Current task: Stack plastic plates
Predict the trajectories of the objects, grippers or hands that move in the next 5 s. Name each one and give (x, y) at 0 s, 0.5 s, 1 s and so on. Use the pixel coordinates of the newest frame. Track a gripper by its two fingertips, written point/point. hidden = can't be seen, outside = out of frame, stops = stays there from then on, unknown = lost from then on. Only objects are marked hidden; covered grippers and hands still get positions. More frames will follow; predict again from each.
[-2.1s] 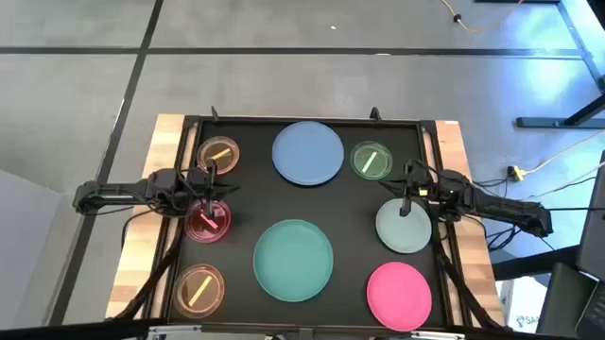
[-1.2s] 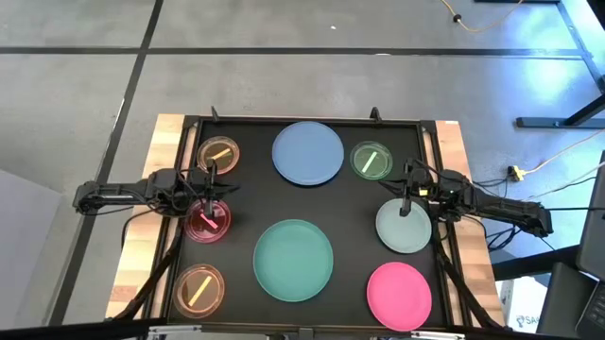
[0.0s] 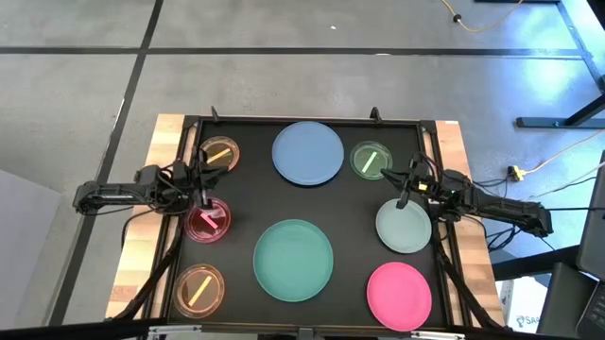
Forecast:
large teal plate: (293, 260) (293, 260) (293, 260) (293, 260) (293, 260) (295, 259) (299, 259) (303, 253) (304, 216) (306, 180) (308, 153)
right gripper: (380, 171)/(381, 168) (374, 168)/(375, 166) (349, 178)/(350, 175) (323, 200)/(324, 196) (310, 219)/(313, 209) (307, 227)/(310, 218) (307, 228)/(310, 224) (306, 220)/(309, 217) (311, 183)/(313, 180) (319, 151)/(321, 148) (327, 130)/(328, 127)

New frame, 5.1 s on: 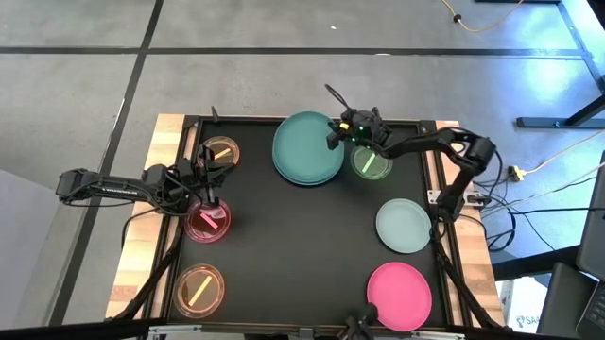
pale mint plate: (404, 226) (404, 226) (404, 226) (404, 226) (404, 226) (404, 226) (404, 226) (404, 225) (400, 220) (374, 203) (342, 184)
right gripper: (328, 126)/(330, 123) (333, 133)/(335, 127) (338, 140)/(341, 131) (343, 147)/(346, 135) (363, 188)/(365, 173) (379, 224)/(381, 207) (382, 234)/(385, 219) (389, 234)/(394, 225) (390, 230)/(393, 226) (373, 218)/(376, 215) (349, 201)/(352, 198)

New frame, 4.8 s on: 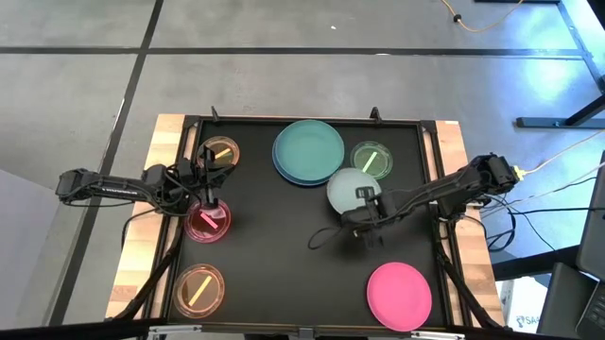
pale mint plate: (354, 193) (322, 171) (312, 138) (314, 143) (310, 147) stops
right gripper: (360, 209)/(363, 206) (333, 189)/(336, 186) (319, 157)/(321, 154) (316, 161)/(319, 159) (312, 165)/(322, 153) (333, 185)/(344, 171) (360, 213)/(371, 201) (379, 247)/(389, 239) (384, 266)/(392, 259) (383, 270)/(389, 264) (386, 269)/(389, 266)

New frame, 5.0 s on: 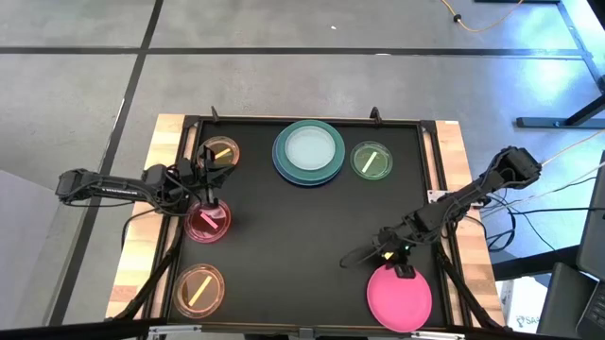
bright pink plate: (399, 297) (364, 280) (327, 200) (310, 154) stops
right gripper: (386, 269)/(389, 266) (358, 249)/(361, 246) (337, 175)/(339, 172) (327, 136)/(329, 134) (329, 133)/(331, 127) (333, 137)/(333, 126) (352, 150)/(354, 135) (359, 167)/(362, 151) (359, 174)/(363, 160) (358, 174)/(363, 164) (358, 172)/(362, 165)

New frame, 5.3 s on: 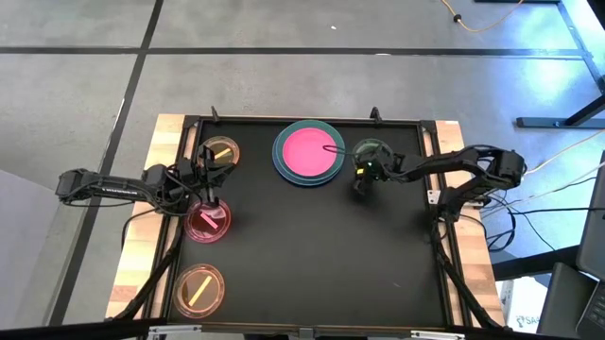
small translucent green plate: (372, 157) (371, 152) (364, 144) (338, 138) (328, 143) (318, 149) (308, 154) stops
left gripper: (235, 163)/(236, 166) (235, 163)/(236, 166) (235, 163)/(236, 166) (235, 163)/(236, 166) (235, 164)/(236, 167) (235, 164)/(236, 167) (235, 164)/(236, 167) (252, 164)/(253, 168) (250, 161)/(255, 162) (237, 155)/(246, 153) (226, 151)/(238, 146)
right gripper: (358, 170)/(361, 166) (358, 166)/(361, 162) (356, 157)/(359, 154) (338, 151)/(340, 148) (329, 156)/(331, 151) (320, 162)/(322, 154) (311, 167)/(313, 157) (319, 183)/(323, 170) (325, 195)/(329, 181) (330, 206)/(332, 190) (334, 214)/(335, 198)

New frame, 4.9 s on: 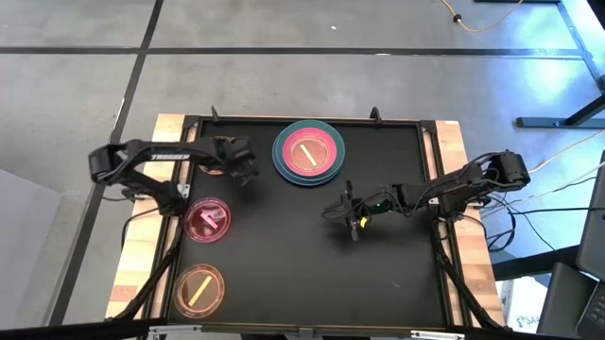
small translucent orange plate: (218, 155) (217, 154) (225, 150) (247, 141) (288, 144) (305, 152) stops
left gripper: (226, 150)/(239, 145) (227, 153)/(234, 149) (235, 152)/(239, 149) (253, 147)/(256, 144) (282, 152)/(285, 152) (294, 159)/(297, 161) (295, 157)/(303, 167) (288, 161)/(300, 174) (268, 185)/(275, 201) (243, 203)/(252, 211) (219, 219)/(231, 217)

